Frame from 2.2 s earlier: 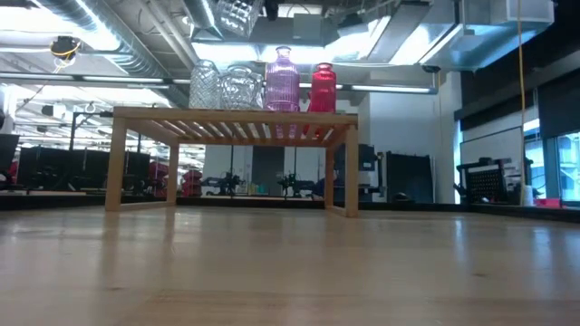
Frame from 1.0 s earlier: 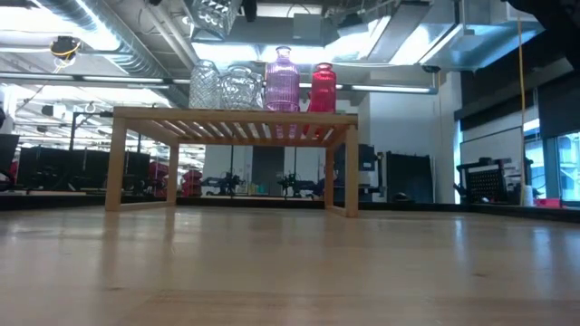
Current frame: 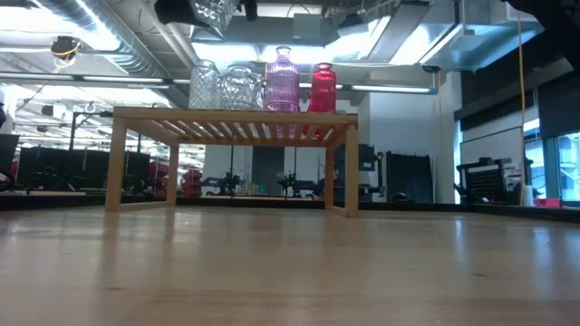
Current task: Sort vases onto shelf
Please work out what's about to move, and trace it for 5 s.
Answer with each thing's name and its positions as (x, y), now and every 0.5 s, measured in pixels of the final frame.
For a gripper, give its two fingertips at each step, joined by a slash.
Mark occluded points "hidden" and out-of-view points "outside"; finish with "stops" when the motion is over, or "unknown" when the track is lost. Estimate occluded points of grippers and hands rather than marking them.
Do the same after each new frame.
clear square glass vase: (216, 9) (216, 10) (196, 14) (172, 23) (165, 44) (170, 75) (175, 85) stops
robot's left gripper: (212, 30)/(213, 6) (229, 30)/(232, 8) (215, 32)/(219, 13) (169, 33)/(177, 18) (176, 63)/(184, 48) (174, 102)/(185, 93) (176, 110)/(187, 105) (176, 103)/(195, 91) (182, 58)/(199, 44) (146, 65)/(150, 62) (150, 100)/(150, 100)

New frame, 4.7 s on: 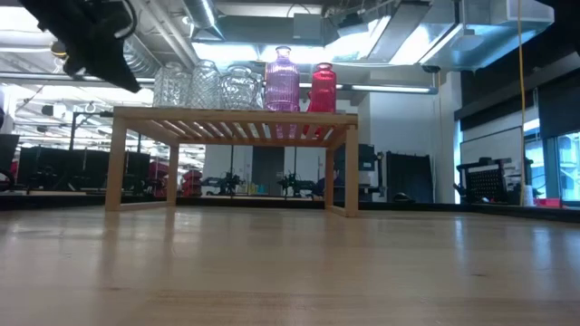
clear square glass vase: (172, 86) (179, 86) (188, 87) stops
robot's left gripper: (139, 90)/(139, 90) (161, 107)/(161, 107) (174, 99)/(174, 99) (174, 76)/(174, 76) outside outside outside outside outside outside outside
robot's right gripper: outside outside outside outside outside outside outside outside outside/(357, 12) outside outside

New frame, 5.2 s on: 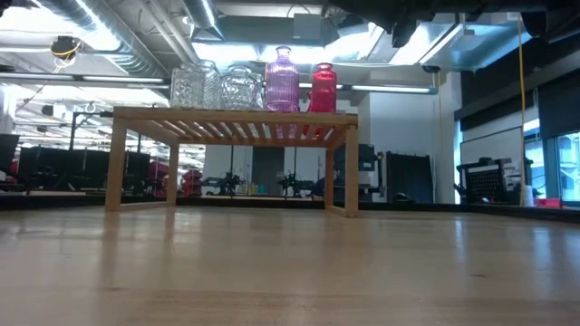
red tapered glass vase: hidden hidden hidden hidden hidden hidden hidden (206, 164) (239, 166) (259, 167) (258, 166)
robot's left gripper: outside outside outside outside outside outside outside (154, 172)/(154, 172) (243, 164)/(243, 164) (226, 188)/(226, 188) (228, 185)/(228, 185)
robot's right gripper: outside outside outside outside outside outside/(334, 6) outside/(336, 2) (357, 30)/(344, 56) (391, 84)/(363, 105) (284, 75)/(270, 104) (229, 98)/(234, 116)

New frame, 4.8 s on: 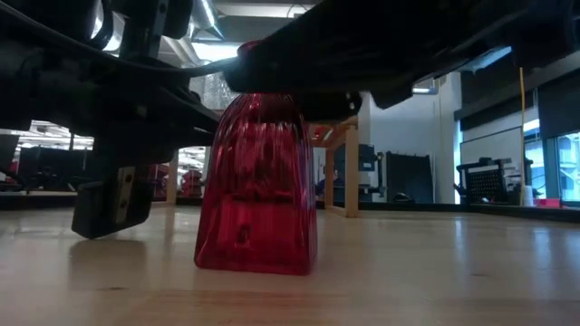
red tapered glass vase: (259, 167) (256, 165) (298, 43) (328, 63) (332, 82) (326, 85) stops
robot's left gripper: (225, 187)/(225, 187) (224, 185)/(224, 185) (184, 174)/(184, 174) (182, 170)/(182, 170) (181, 174)/(181, 174) (173, 175)/(173, 175) (179, 175)/(179, 175) (181, 175)/(181, 175) (205, 74)/(205, 74) outside outside
robot's right gripper: (245, 77)/(245, 109) (222, 92)/(226, 101) (268, 14)/(272, 20) (318, 39)/(325, 41) (319, 64)/(328, 65) (319, 76)/(328, 78) (309, 80)/(331, 84) (312, 66)/(334, 70) outside outside outside

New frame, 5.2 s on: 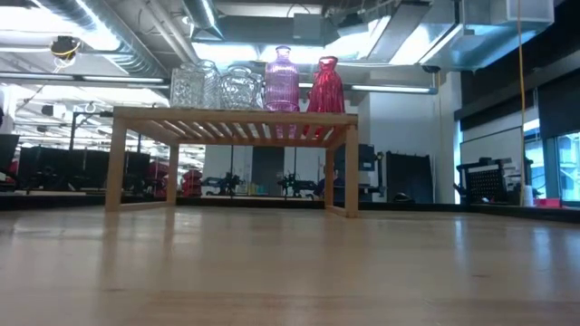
robot's left gripper: outside outside outside outside outside (143, 14)/(143, 14) (132, 14)/(132, 14) (128, 74)/(128, 74) stops
robot's right gripper: outside outside outside outside outside outside outside/(473, 15) (463, 77)/(453, 81) (484, 64)/(461, 77) (483, 65)/(460, 78) (510, 60)/(474, 69)

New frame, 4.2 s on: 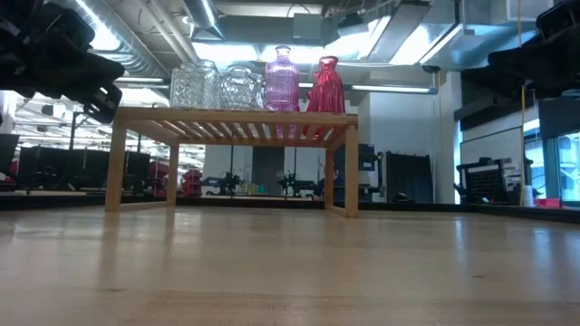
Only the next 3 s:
robot's right gripper: (483, 65)/(460, 77) (483, 66)/(460, 77) (527, 60)/(486, 62) (489, 67)/(482, 67) (494, 65)/(482, 66) stops

